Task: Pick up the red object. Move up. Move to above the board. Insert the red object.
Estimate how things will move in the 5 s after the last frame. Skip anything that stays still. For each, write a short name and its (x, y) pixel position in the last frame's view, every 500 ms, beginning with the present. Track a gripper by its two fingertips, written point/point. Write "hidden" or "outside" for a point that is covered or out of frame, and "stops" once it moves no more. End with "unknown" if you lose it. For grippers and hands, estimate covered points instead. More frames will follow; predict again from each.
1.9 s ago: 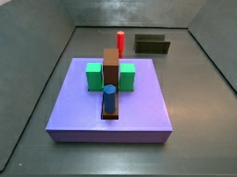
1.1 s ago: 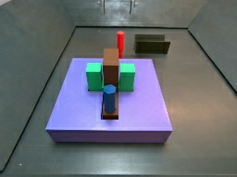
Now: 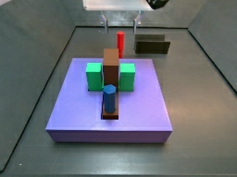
red cylindrical peg: (120, 45) (120, 45) (122, 45) (122, 45) (120, 45) (120, 37) (121, 8) hidden hidden hidden hidden
gripper: (133, 32)/(107, 32) (133, 41)/(107, 40) (128, 40)/(116, 40) (128, 39)/(117, 39) (126, 40)/(115, 40) (127, 30)/(115, 30) outside outside outside outside (136, 4)/(117, 4)

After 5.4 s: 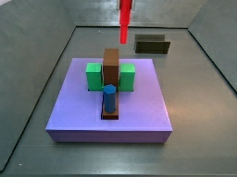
red cylindrical peg: (125, 20) (122, 29) (119, 38) (117, 41) (115, 44) (110, 47) (110, 53) stops
gripper: (134, 8)/(116, 7) (129, 22)/(112, 21) (127, 31)/(110, 30) (123, 35)/(107, 34) (123, 37)/(107, 37) (118, 39)/(102, 38) (118, 49)/(103, 48) (118, 49)/(103, 49) (118, 50)/(103, 50) (118, 48)/(103, 48) (118, 47)/(104, 46)

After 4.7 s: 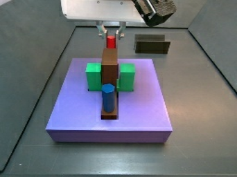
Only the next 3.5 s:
red cylindrical peg: (111, 54) (111, 54) (111, 54) (110, 55) (110, 55) (109, 56) (110, 57) (111, 59)
gripper: (118, 47)/(104, 46) (118, 47)/(104, 46) (118, 47)/(104, 46) (118, 48)/(104, 47) (117, 50)/(102, 49) (117, 50)/(102, 49) (117, 51)/(103, 50) (118, 54)/(104, 53)

